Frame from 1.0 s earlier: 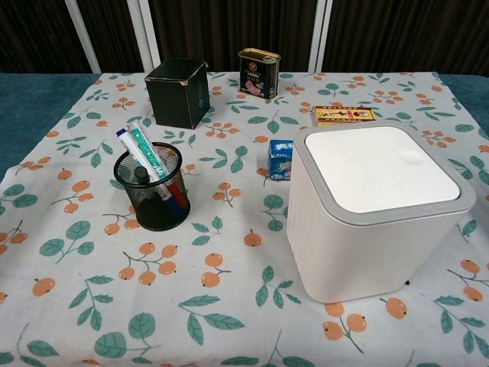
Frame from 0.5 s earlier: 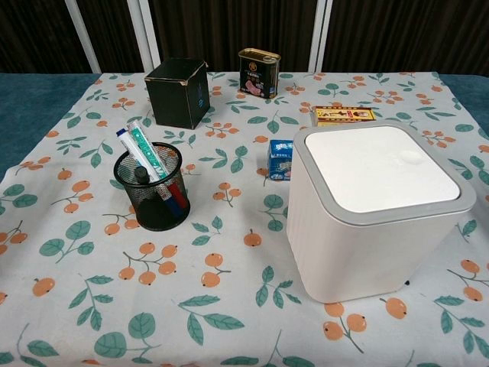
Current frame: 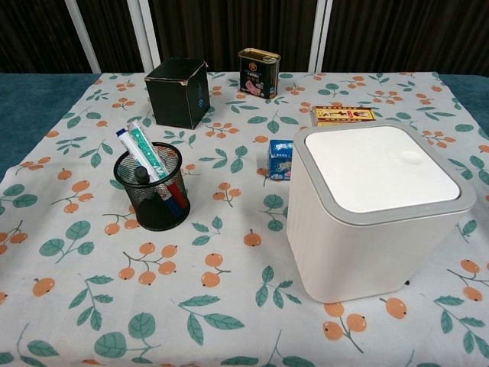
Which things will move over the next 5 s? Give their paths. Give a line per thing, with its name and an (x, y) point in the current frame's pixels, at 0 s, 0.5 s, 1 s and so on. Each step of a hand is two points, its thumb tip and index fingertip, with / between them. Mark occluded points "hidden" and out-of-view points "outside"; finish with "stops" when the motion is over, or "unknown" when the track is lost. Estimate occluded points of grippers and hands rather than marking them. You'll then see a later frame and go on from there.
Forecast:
white marker with black cap: (151, 193) (151, 193) (151, 193) (151, 193) (151, 193) (151, 194) (153, 195) (153, 190) (128, 122) (51, 58) (46, 110)
white marker with blue cap: (151, 173) (151, 173) (151, 173) (151, 173) (151, 173) (151, 173) (152, 174) (153, 173) (163, 170) (168, 169) (168, 168)
green-labelled marker with red cap: (158, 164) (158, 164) (158, 164) (158, 164) (157, 166) (157, 167) (158, 167) (159, 166) (168, 162) (151, 168) (146, 170)
five-fingered robot hand: outside outside (89, 164)/(115, 119) (121, 175)/(140, 140) (138, 184)/(148, 161) (139, 184)/(146, 166) (141, 185)/(148, 169) (141, 182)/(147, 166) (114, 117)/(119, 99) (28, 45)/(33, 34) (28, 101)/(29, 84)

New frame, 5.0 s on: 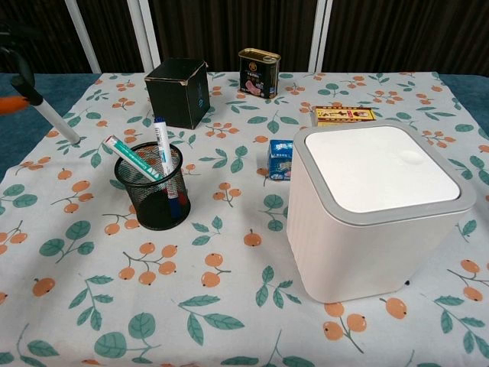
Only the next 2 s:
white marker with black cap: (46, 110) (92, 137) (104, 145) (150, 156) (172, 161)
five-fingered robot hand: (28, 101)/(29, 84) (79, 125)/(81, 112) (93, 131)/(96, 119) (75, 151)/(89, 126) outside

